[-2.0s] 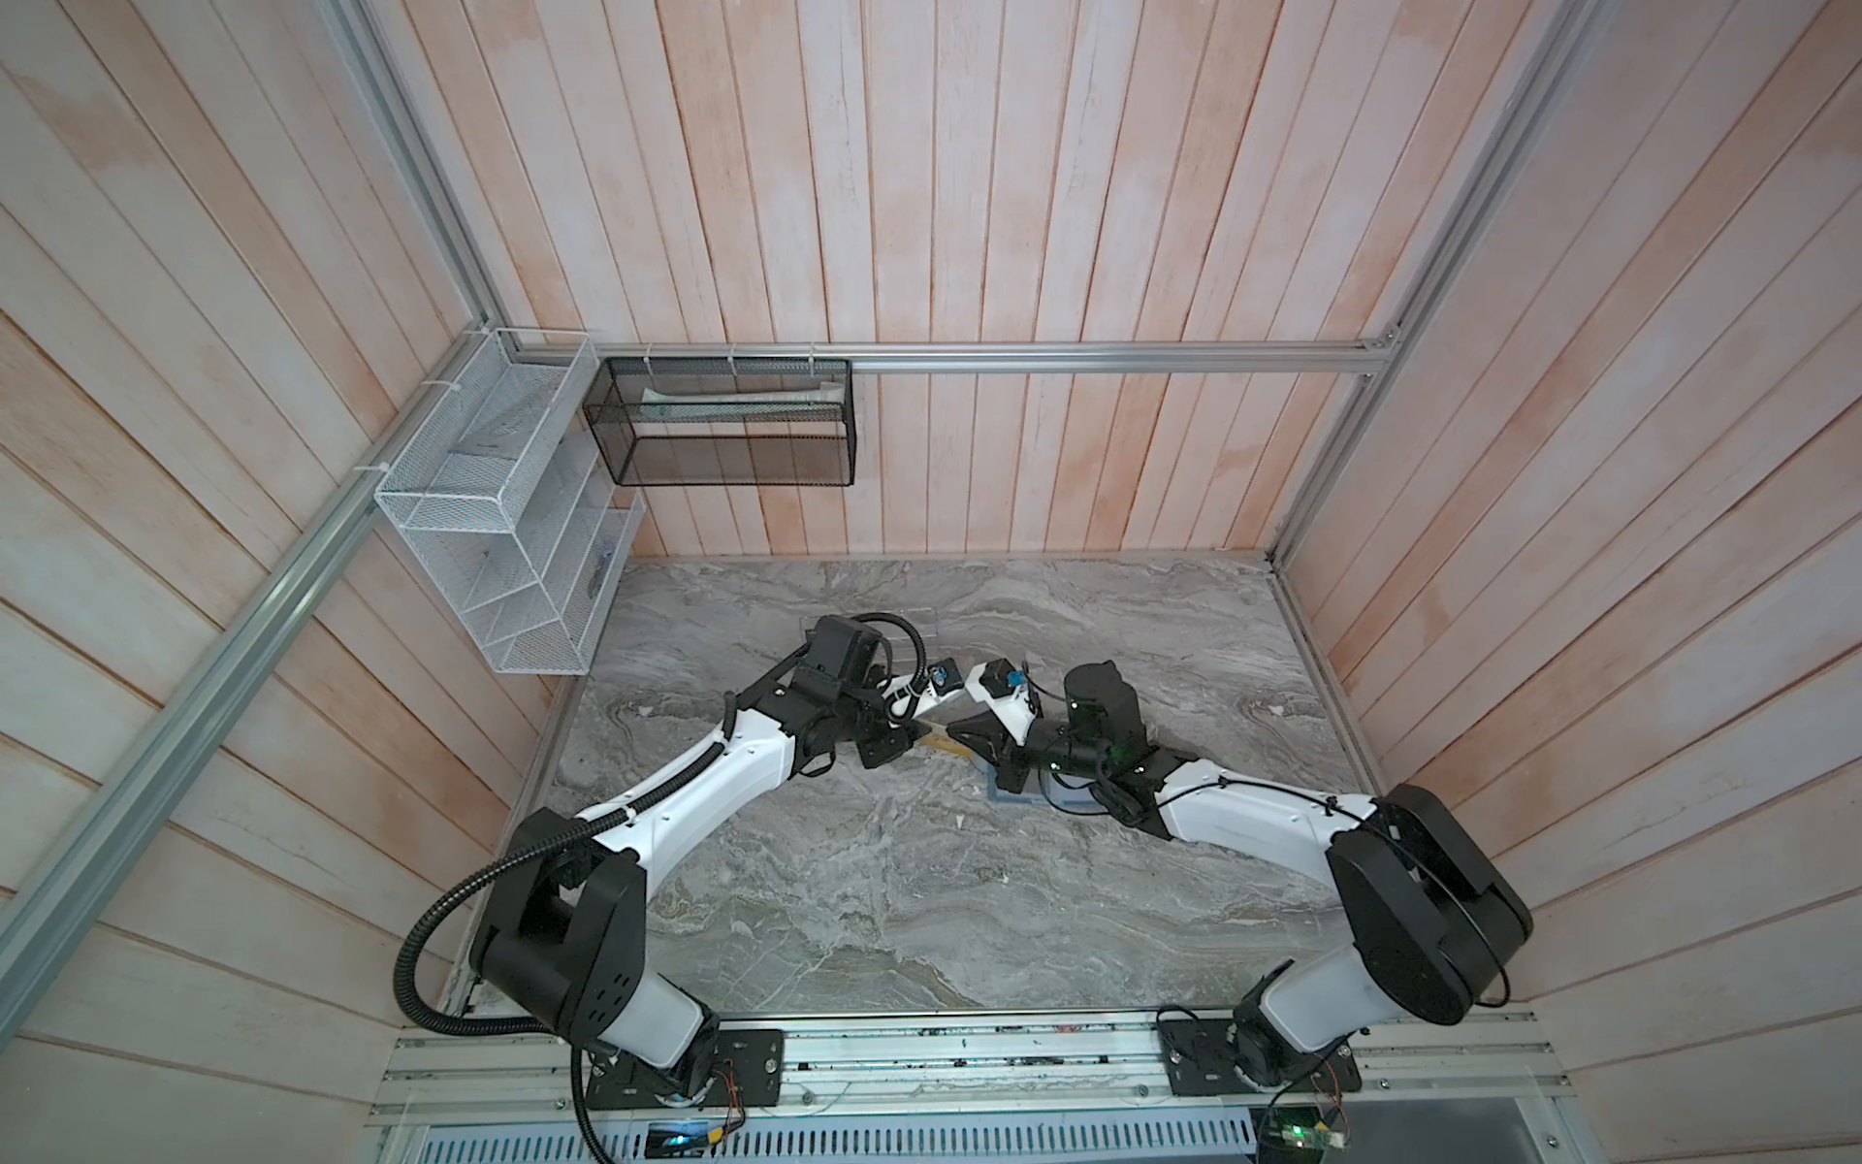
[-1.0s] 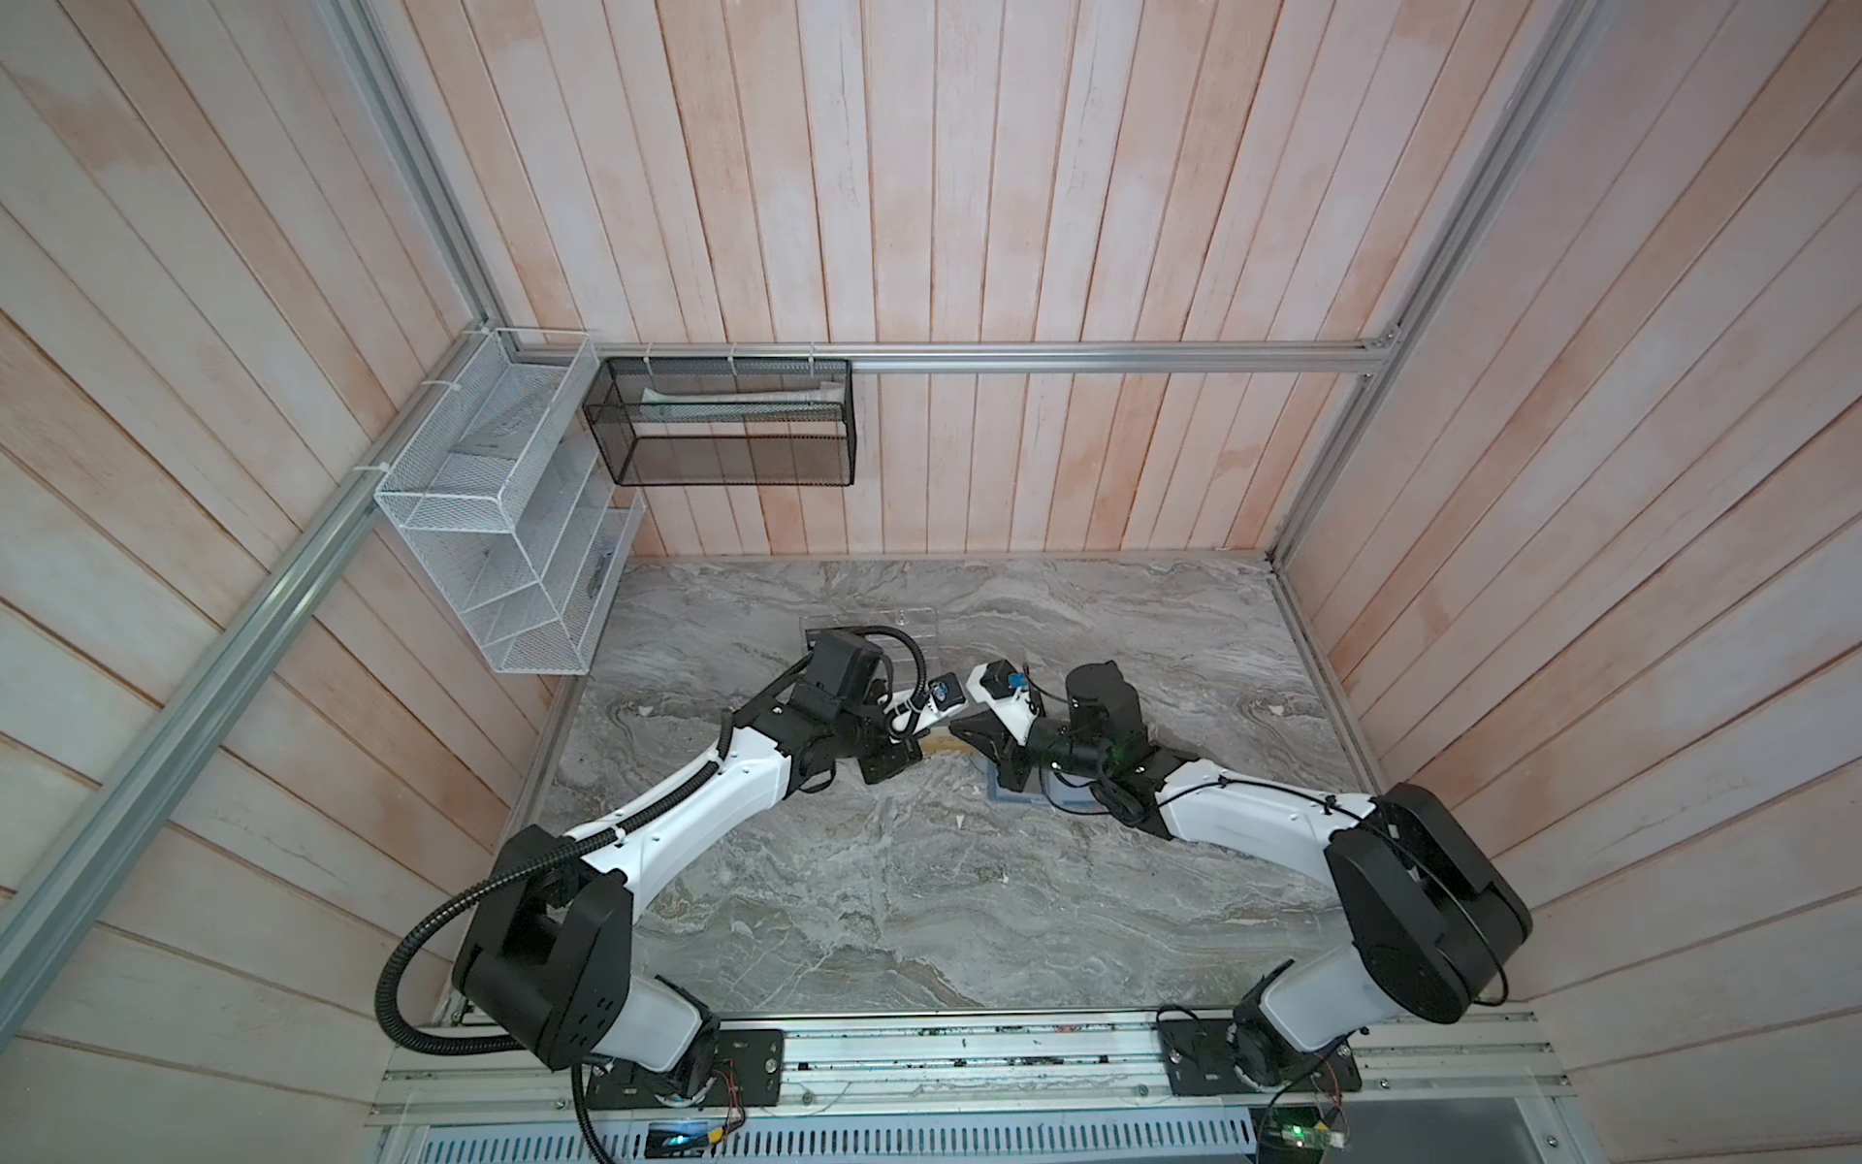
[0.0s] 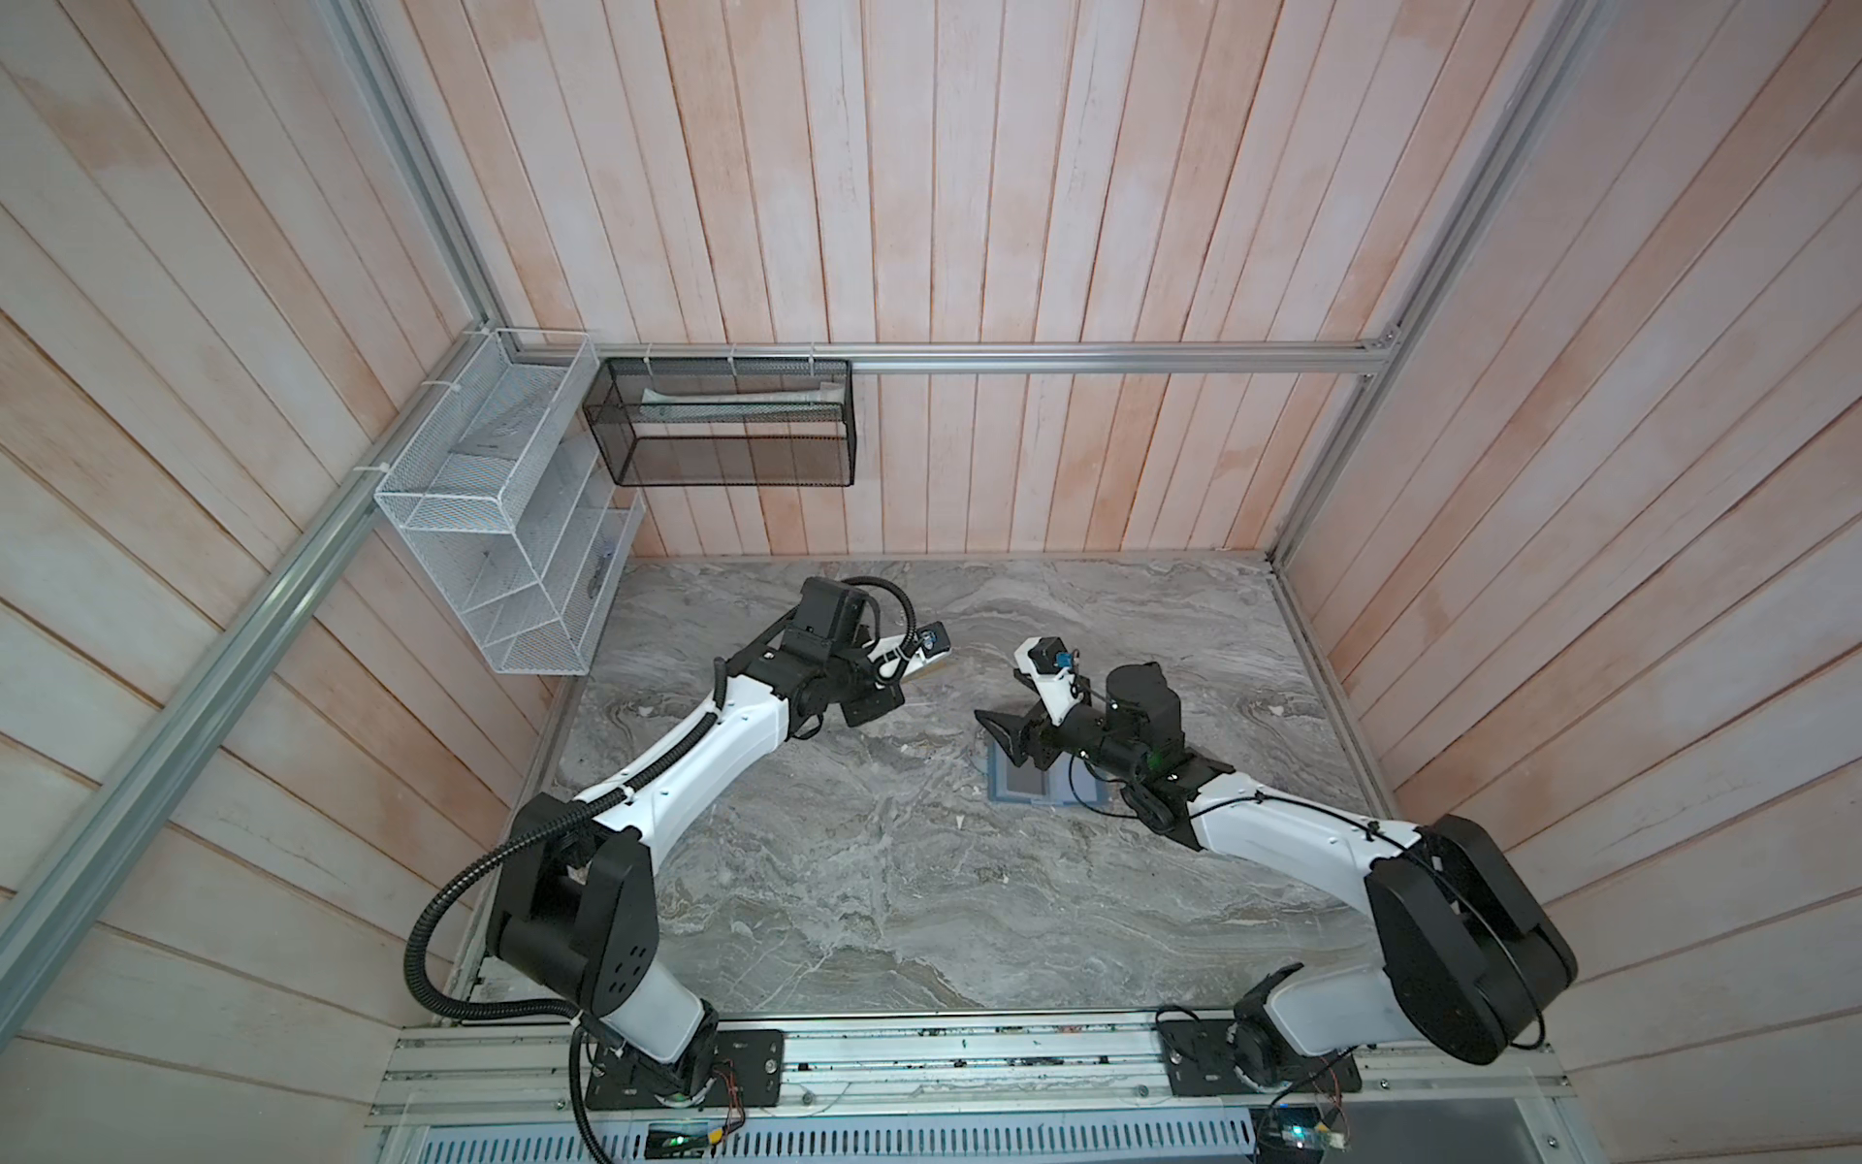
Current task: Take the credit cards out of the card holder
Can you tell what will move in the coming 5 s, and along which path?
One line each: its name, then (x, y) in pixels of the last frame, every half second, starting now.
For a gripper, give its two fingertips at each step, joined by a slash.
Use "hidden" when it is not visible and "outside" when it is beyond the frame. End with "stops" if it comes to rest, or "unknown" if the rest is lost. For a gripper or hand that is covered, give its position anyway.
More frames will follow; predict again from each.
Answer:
gold credit card: (925, 666) (858, 661) (849, 669) (847, 670) (849, 675) (849, 679) (847, 684) stops
robot's left gripper: (898, 674)/(898, 676) (837, 664)/(837, 665) (823, 670)/(823, 671) (822, 666)/(823, 668) (828, 674)/(828, 676) (831, 684)/(831, 685) stops
robot's right gripper: (977, 712)/(1013, 675) (940, 716)/(984, 675) (922, 710)/(967, 676) stops

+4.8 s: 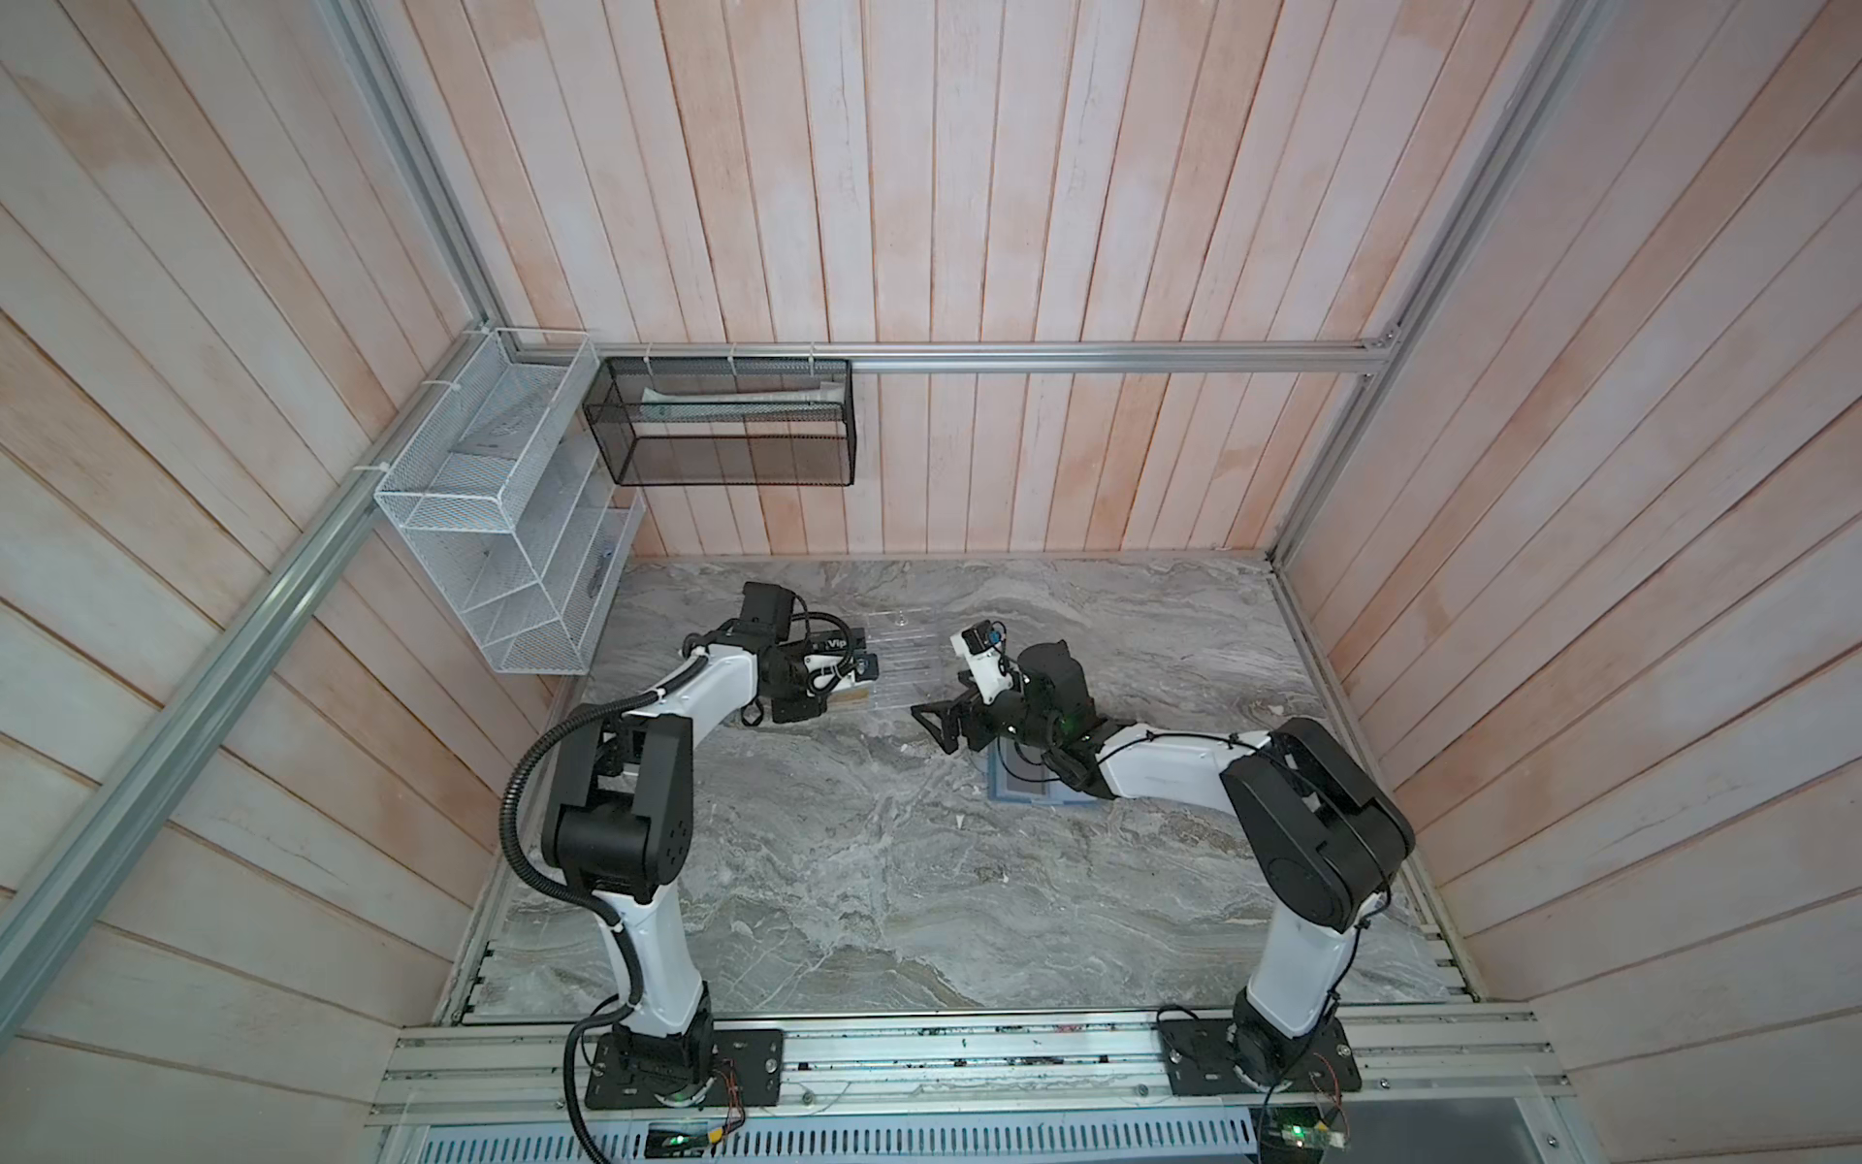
robot's left gripper: (827, 689)/(828, 696) (827, 678)/(828, 690) (828, 665)/(830, 677) (829, 643)/(837, 680) (827, 594)/(857, 662) (862, 563)/(913, 624) (939, 648)/(998, 661) (1000, 729)/(1037, 697) (1023, 733)/(1059, 698) (1015, 753)/(1053, 717) (1003, 764)/(1046, 732)
robot's right gripper: (912, 710)/(956, 679) (913, 712)/(957, 681) (913, 713)/(956, 682) (912, 714)/(955, 682) (929, 705)/(975, 674) (979, 710)/(1035, 695) (1042, 749)/(1096, 753) (1042, 747)/(1087, 759) stops

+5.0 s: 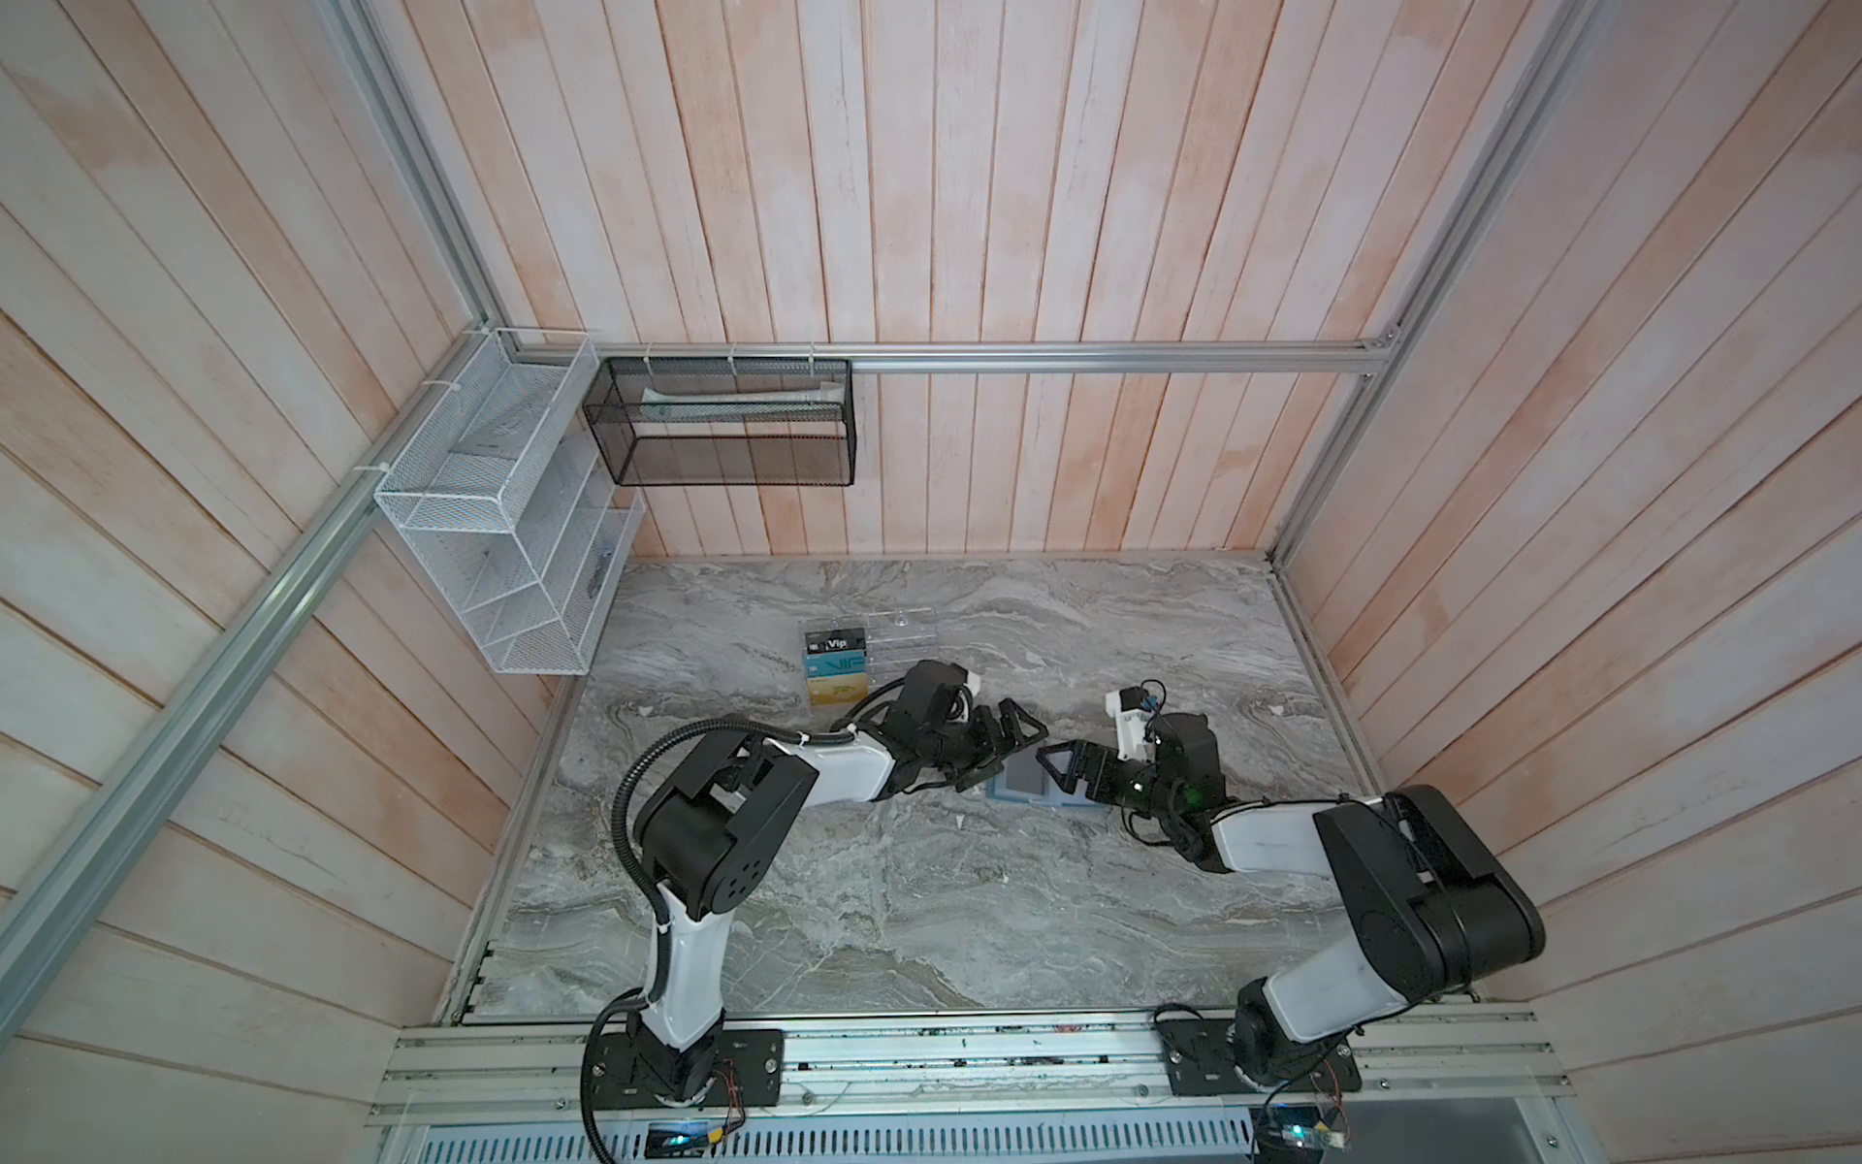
black credit card: (1024, 771) (1025, 770) (1028, 768) (1032, 768) (1042, 765) (1051, 763) (1061, 766) stops
robot's left gripper: (1003, 764)/(1046, 732) (1008, 762)/(1050, 730) (1017, 765)/(1056, 730) (1028, 772)/(1068, 737) (1040, 764)/(1079, 728) (1058, 759)/(1097, 724) (1057, 770)/(1095, 733) (1027, 759)/(1059, 718) stops
robot's right gripper: (1040, 753)/(1081, 764) (1040, 754)/(1082, 765) (1041, 757)/(1082, 767) (1044, 760)/(1085, 770) (1055, 775)/(1097, 785) (1066, 771)/(1109, 783) (1079, 768)/(1122, 780) (1075, 775)/(1118, 789) (1062, 741)/(1098, 756) (1059, 758)/(1091, 774) (1062, 764)/(1092, 780)

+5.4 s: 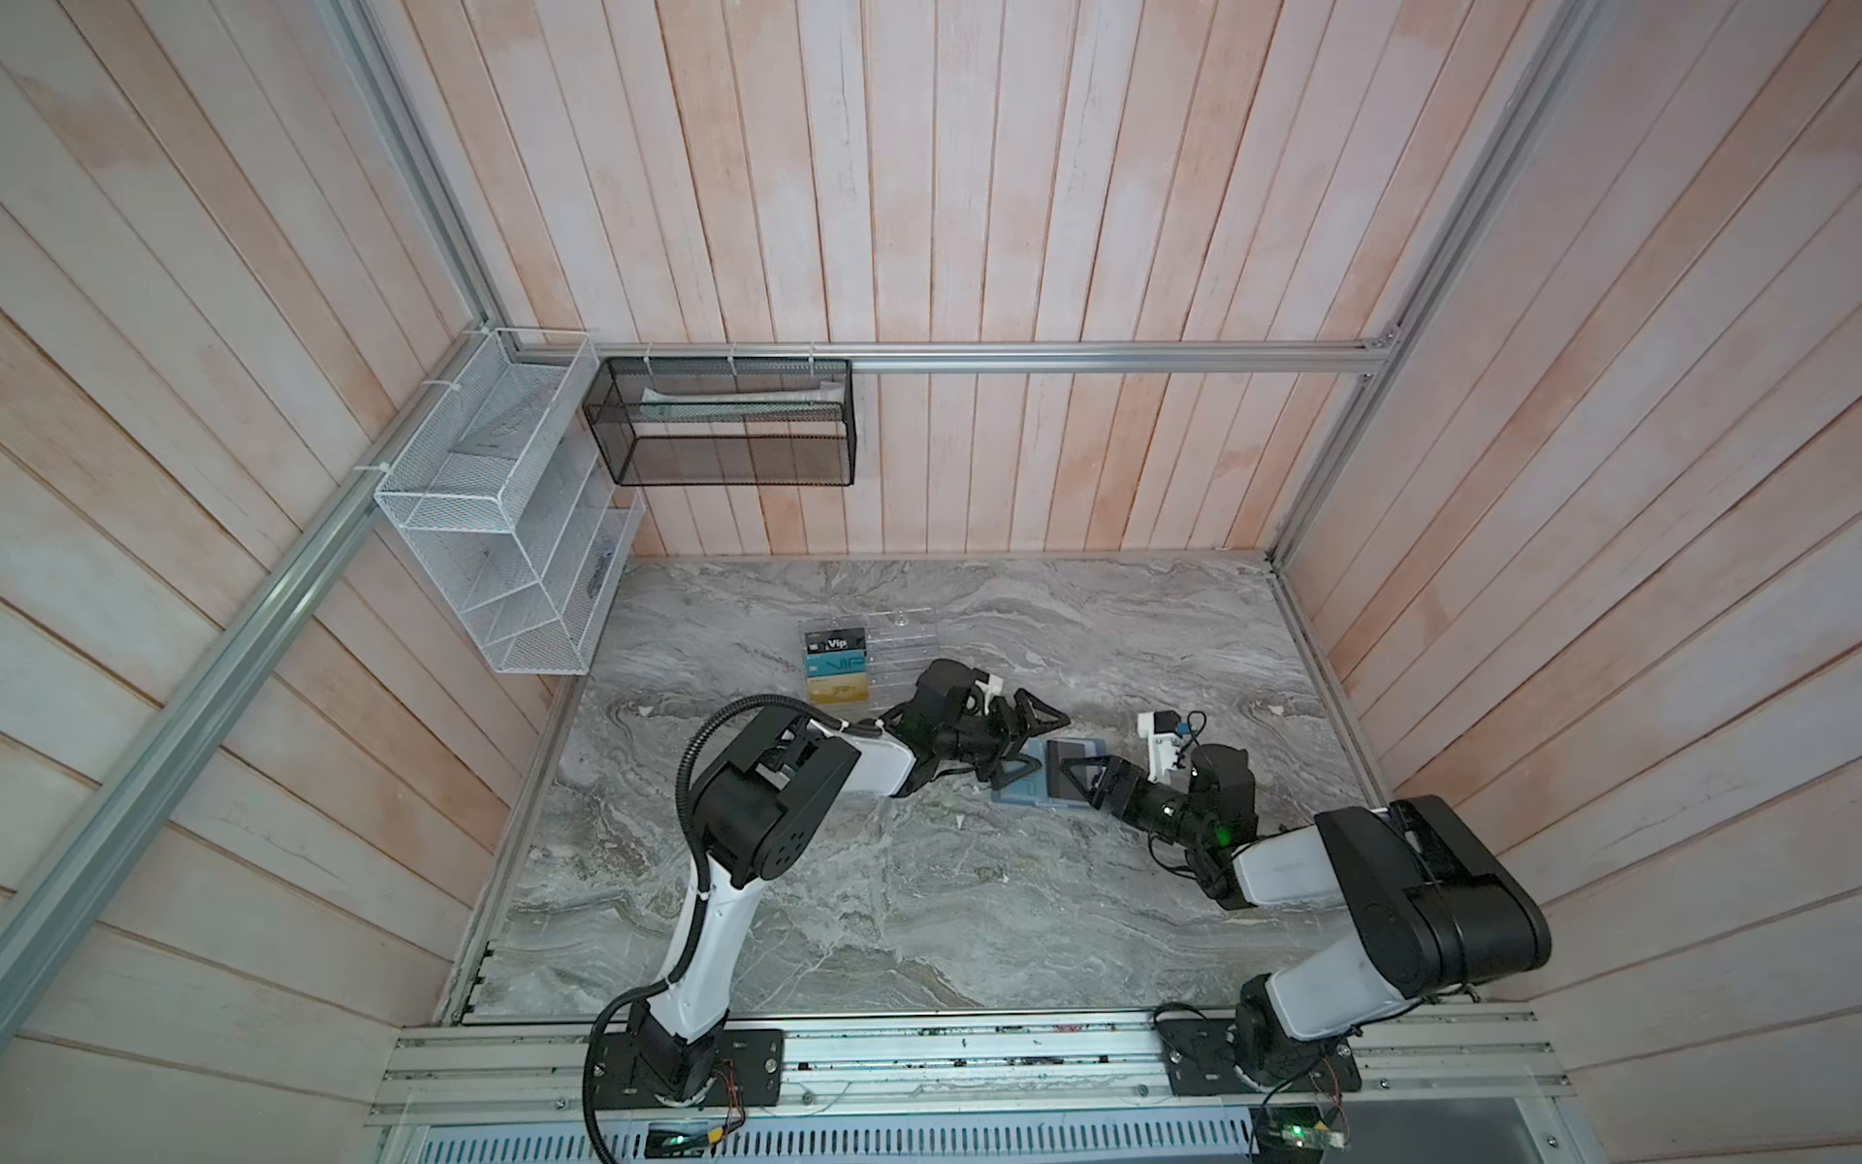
black credit card: (1068, 768) (1068, 768) (1068, 768) (1068, 768) (1068, 768) (1068, 768) (1065, 768) (1054, 767) (1041, 766) (1027, 765) (1018, 722)
robot's left gripper: (1039, 762)/(1067, 721) (1042, 761)/(1068, 727) (1042, 761)/(1067, 734) (1043, 761)/(1065, 741) (1042, 763)/(1056, 751) (1044, 765)/(1052, 758) (1048, 770)/(1050, 769) (1049, 769)/(1050, 769) (1034, 768)/(1035, 768) (1011, 766)/(1012, 766) (1005, 730)/(1006, 730)

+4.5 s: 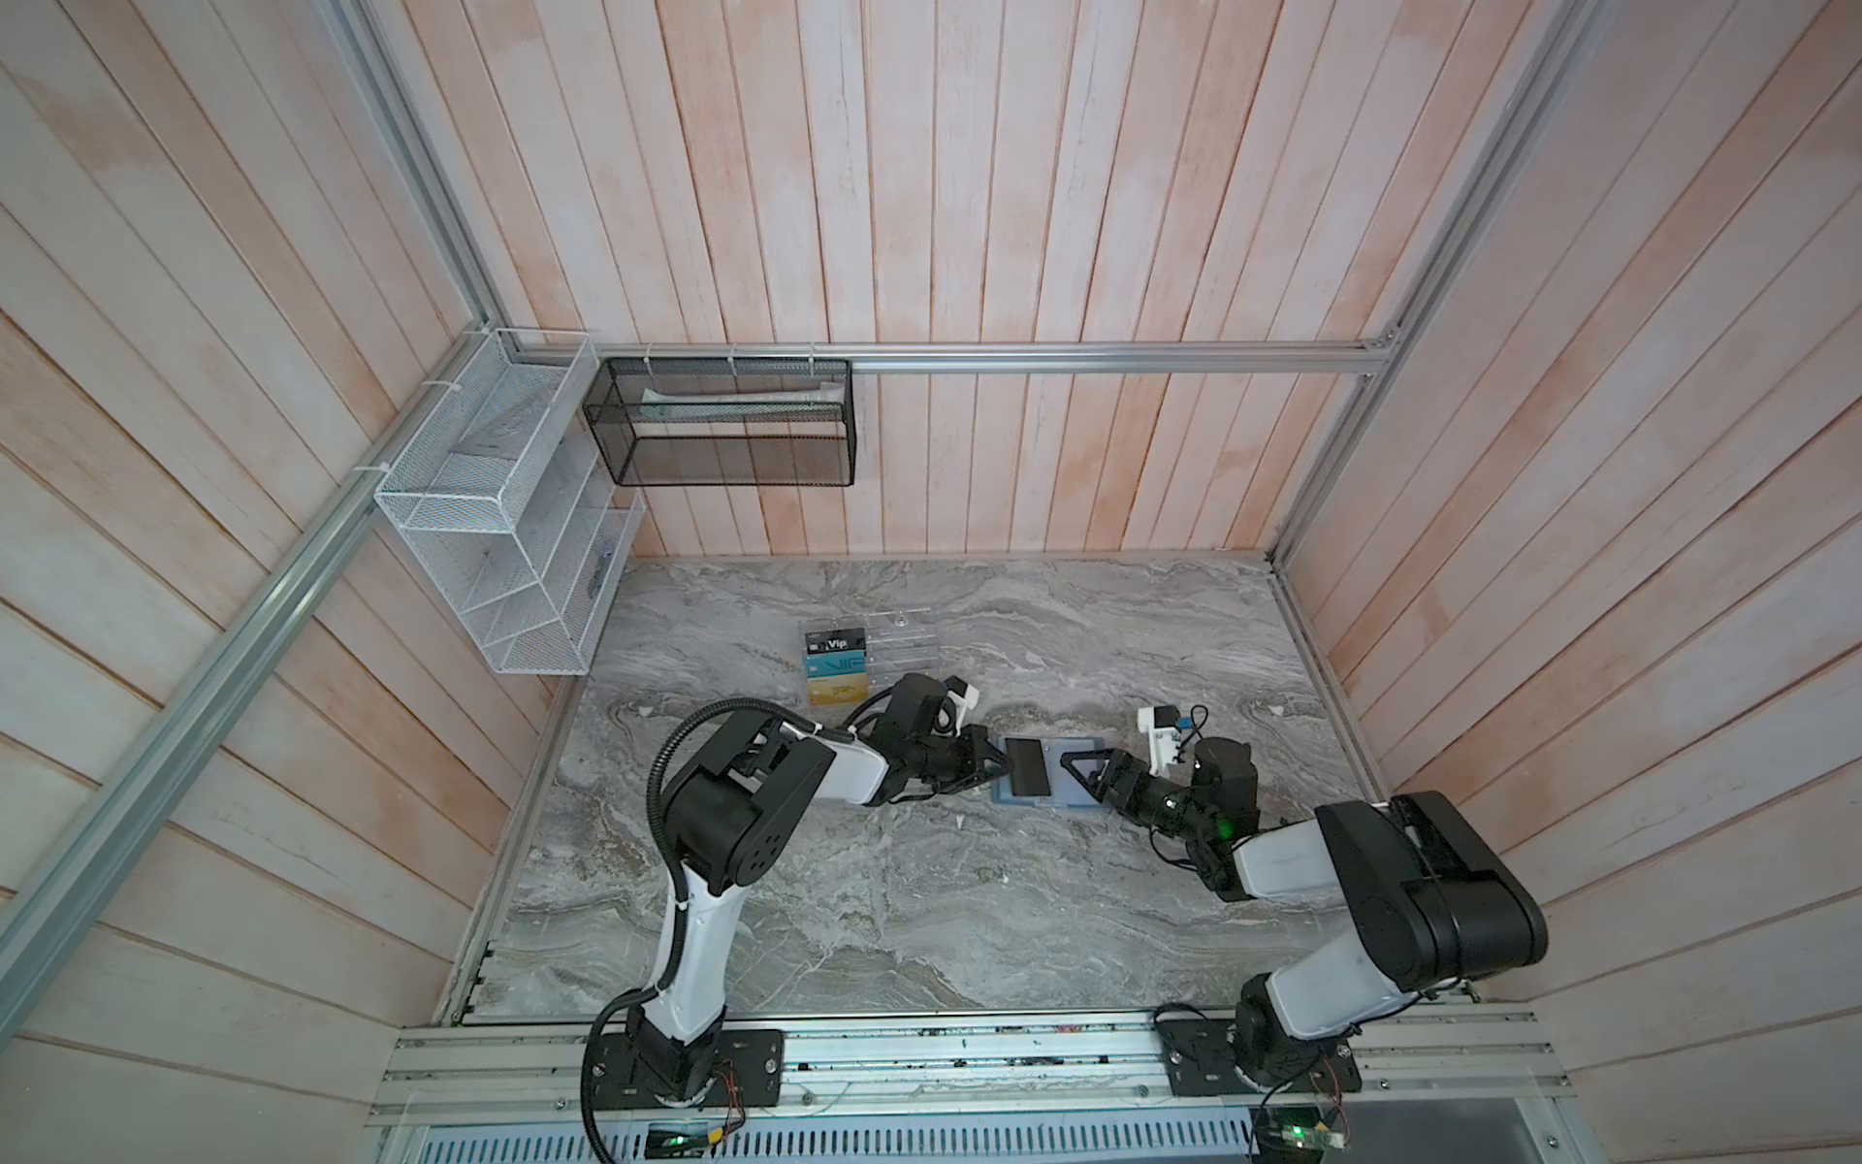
black credit card: (1027, 765) (1018, 722) (980, 707) (932, 740) (927, 755) (932, 762) (934, 765) (930, 761) (929, 729) (917, 672) (875, 635)
robot's left gripper: (1011, 766)/(1012, 766) (1005, 730)/(1006, 730) (968, 691)/(969, 689) (916, 736)/(917, 735) (916, 753)/(917, 752) (922, 755)/(922, 753) (925, 758)/(926, 757) (901, 755)/(915, 729) (844, 736)/(881, 668) (825, 704)/(864, 658) (799, 715)/(830, 671)
robot's right gripper: (1064, 758)/(1090, 777) (1056, 730)/(1083, 747) (1029, 723)/(1071, 723) (976, 743)/(1013, 719) (936, 773)/(961, 744) (931, 775)/(945, 758) (937, 766)/(938, 764) (934, 761)/(935, 759) (937, 739)/(938, 738) (940, 657)/(941, 656) (892, 629)/(892, 627)

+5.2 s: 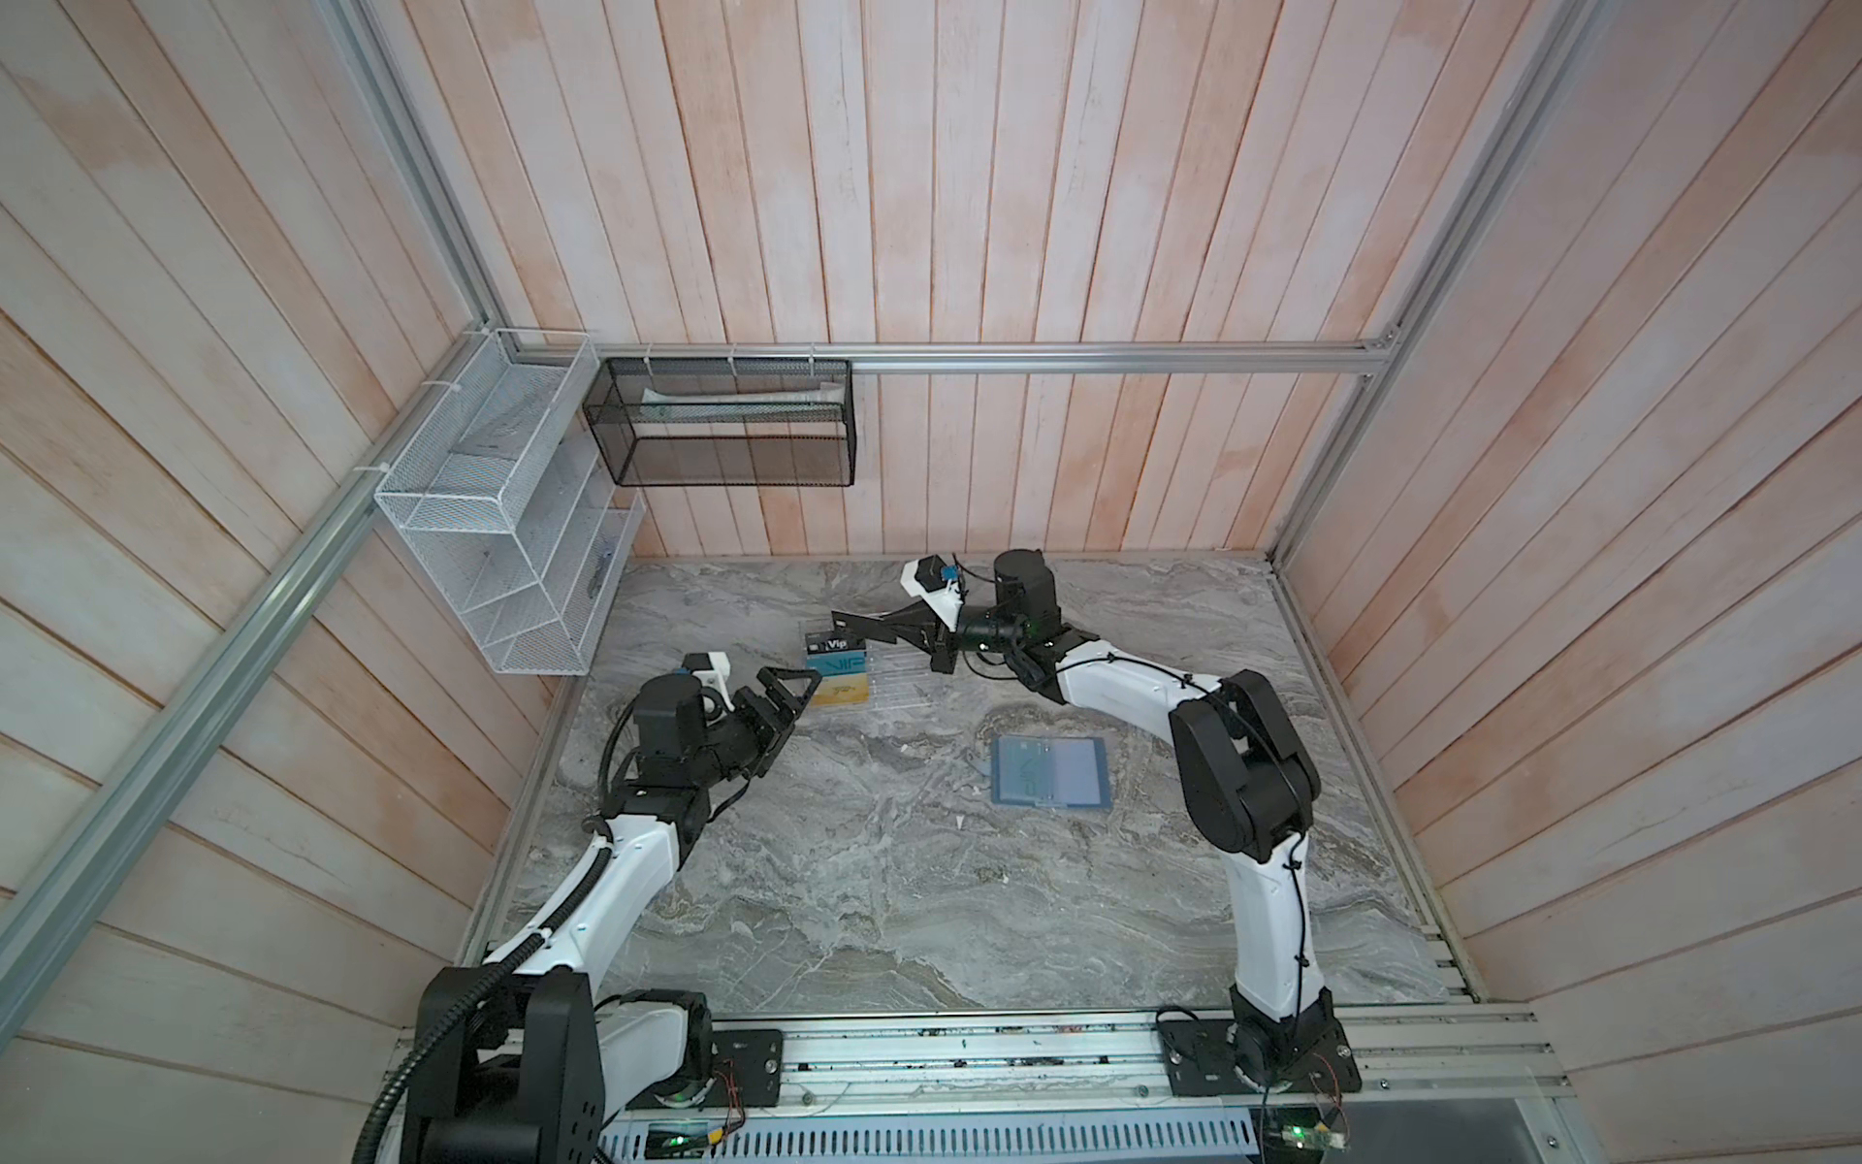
robot's left gripper: (793, 722)/(819, 676) (793, 718)/(815, 671) (794, 720)/(815, 673) (796, 721)/(816, 673) (797, 721)/(817, 674) (798, 724)/(819, 678) (799, 726)/(819, 679) (797, 722)/(818, 677) (814, 726)/(844, 688) (887, 739)/(930, 715) (969, 772)/(1019, 754)
robot's right gripper: (877, 625)/(877, 624) (853, 622)/(853, 621) (855, 623)/(855, 622) (841, 635)/(841, 634) (839, 638)/(839, 636) (839, 633)/(839, 630) (840, 631)/(841, 625) (844, 636)/(845, 623) (853, 592)/(862, 558) (941, 604)/(990, 563) (1050, 688)/(1103, 691)

